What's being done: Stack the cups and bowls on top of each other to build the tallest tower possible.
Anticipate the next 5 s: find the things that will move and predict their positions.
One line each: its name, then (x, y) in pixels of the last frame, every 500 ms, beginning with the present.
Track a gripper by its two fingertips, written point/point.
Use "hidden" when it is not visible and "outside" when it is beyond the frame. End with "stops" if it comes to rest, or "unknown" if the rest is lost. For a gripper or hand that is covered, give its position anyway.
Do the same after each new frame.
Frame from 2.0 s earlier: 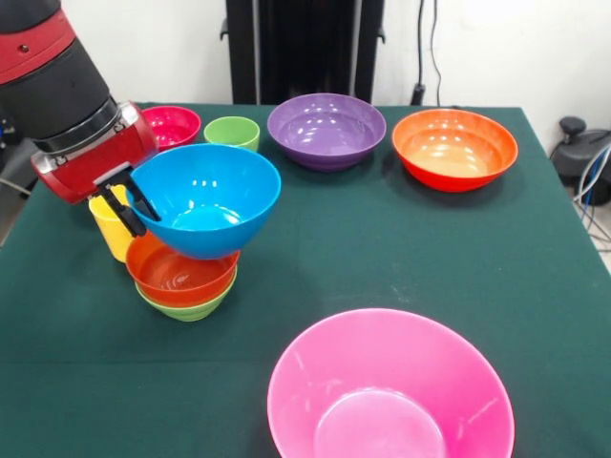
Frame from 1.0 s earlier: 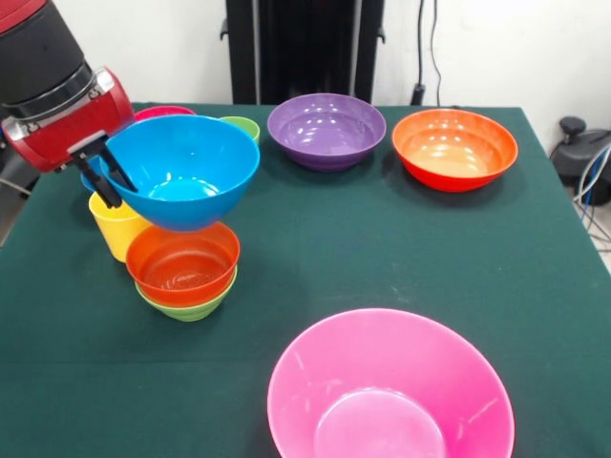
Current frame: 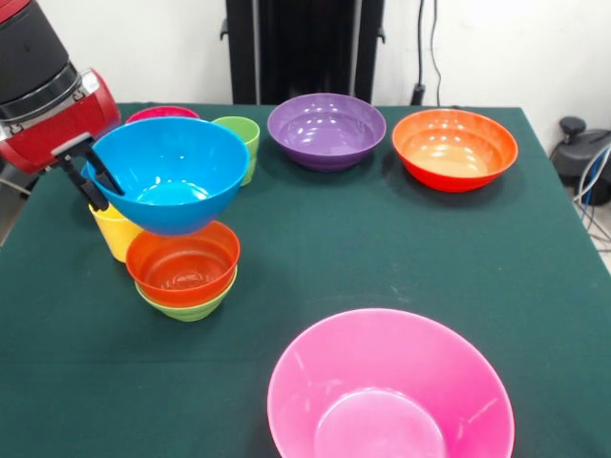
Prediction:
large blue bowl: (168, 175) (184, 180) (198, 185) (184, 195) (167, 214) (160, 228) (158, 231) (158, 231) (165, 228) (185, 221) (209, 215)
small red-orange bowl: (182, 264) (182, 264) (182, 264) (182, 264) (181, 265) (179, 265) (179, 265) (179, 265) (180, 264) (190, 258) (204, 249)
small green bowl: (186, 284) (186, 284) (186, 284) (186, 284) (186, 284) (186, 284) (186, 284) (186, 284) (186, 284) (192, 280) (200, 273)
gripper: (117, 212)/(117, 212) (135, 220)/(135, 220) (150, 226)/(150, 226) (134, 236)/(134, 236) (105, 262)/(105, 262) (110, 276)/(110, 276) (111, 276)/(111, 276) (111, 276)/(111, 276) (114, 274)/(114, 274) (150, 259)/(150, 259) (173, 252)/(168, 257)

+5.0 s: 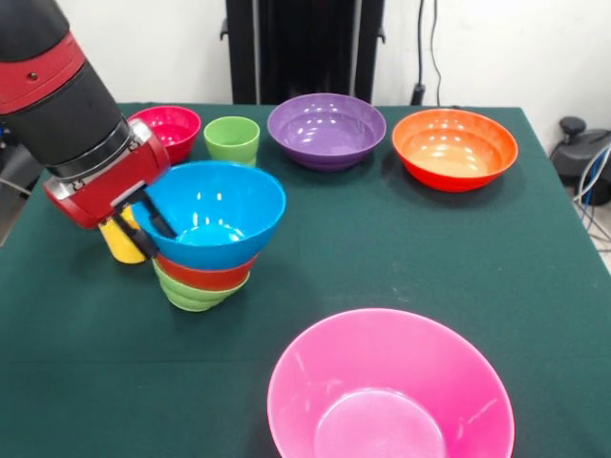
large blue bowl: (209, 215) (189, 217) (175, 229) (168, 232) stops
small red-orange bowl: (204, 249) (194, 251) (183, 260) (179, 264) stops
small green bowl: (200, 273) (194, 275) (188, 281) stops
gripper: (172, 253)/(169, 256) (183, 237)/(150, 264) (165, 236)/(129, 262) (156, 241)/(119, 266) (146, 235)/(108, 260) (137, 228)/(98, 253) (134, 212)/(93, 237) (156, 174)/(113, 198) (238, 141)/(197, 166) (318, 135)/(280, 161) (379, 136)/(340, 161)

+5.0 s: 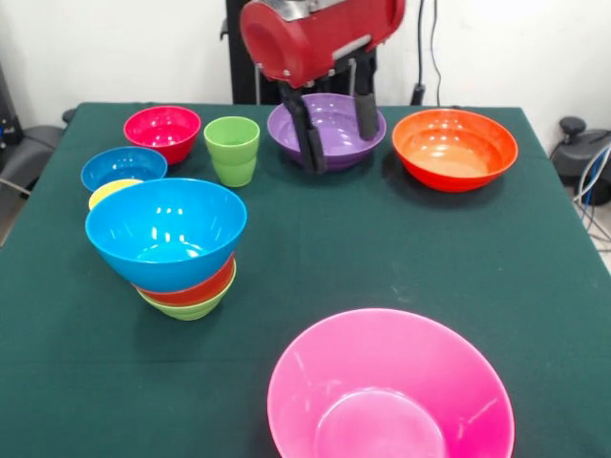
gripper: (377, 136)/(338, 161) (379, 149)/(336, 170) (369, 156)/(320, 167) (373, 166)/(318, 170) (390, 167)/(332, 164) (422, 197)/(367, 192) (432, 241)/(379, 236) (407, 269)/(360, 264) (412, 278)/(368, 272) (464, 288)/(418, 283) (514, 309)/(469, 304)

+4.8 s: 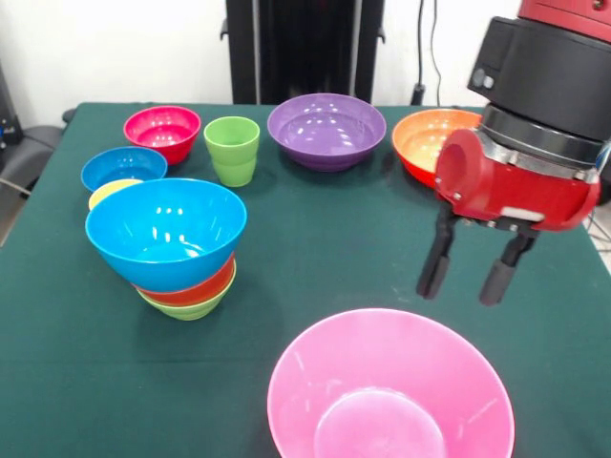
gripper: (500, 303)/(454, 299) (524, 323)/(482, 319) (510, 348)/(470, 343) (484, 364)/(444, 359) (466, 375)/(427, 370) (468, 380)/(429, 376) (488, 377)/(449, 372) (517, 370)/(479, 366) (516, 378)/(478, 374) (501, 403)/(465, 398) (491, 413)/(455, 407)

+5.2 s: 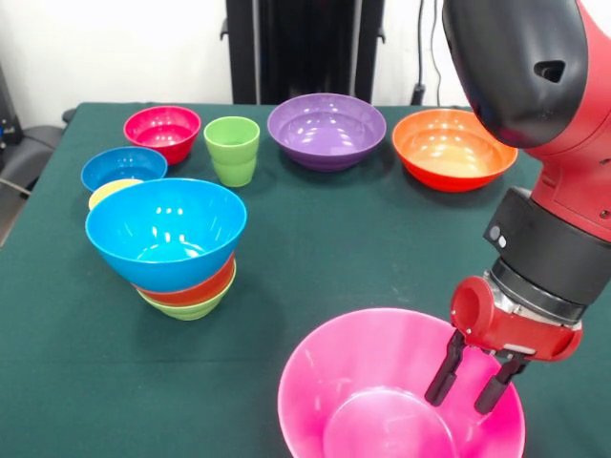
gripper: (491, 413)/(454, 407) (499, 408)/(462, 402) (523, 386)/(482, 378) (543, 375)/(499, 366) (561, 388)/(521, 381) (572, 404)/(537, 399) (548, 407)/(514, 401) (544, 403)/(519, 397) (537, 413)/(537, 413) (537, 411)/(525, 408) (549, 414)/(512, 405)

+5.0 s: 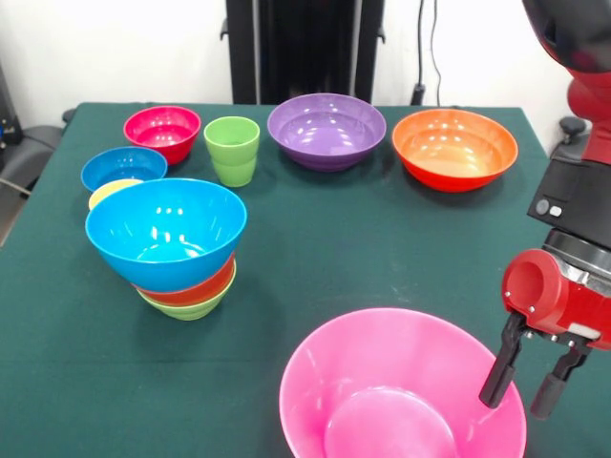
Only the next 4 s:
large pink bowl: (403, 402) (403, 402) (403, 402) (403, 402) (401, 402) (399, 402) (400, 393) (387, 373) (375, 329)
gripper: (550, 414)/(513, 405) (552, 415)/(515, 408) (554, 415)/(516, 408) (549, 418)/(512, 411) (530, 437)/(496, 431) (516, 441)/(484, 437) (495, 438)/(494, 438) (488, 417)/(487, 416) (492, 366)/(491, 365)

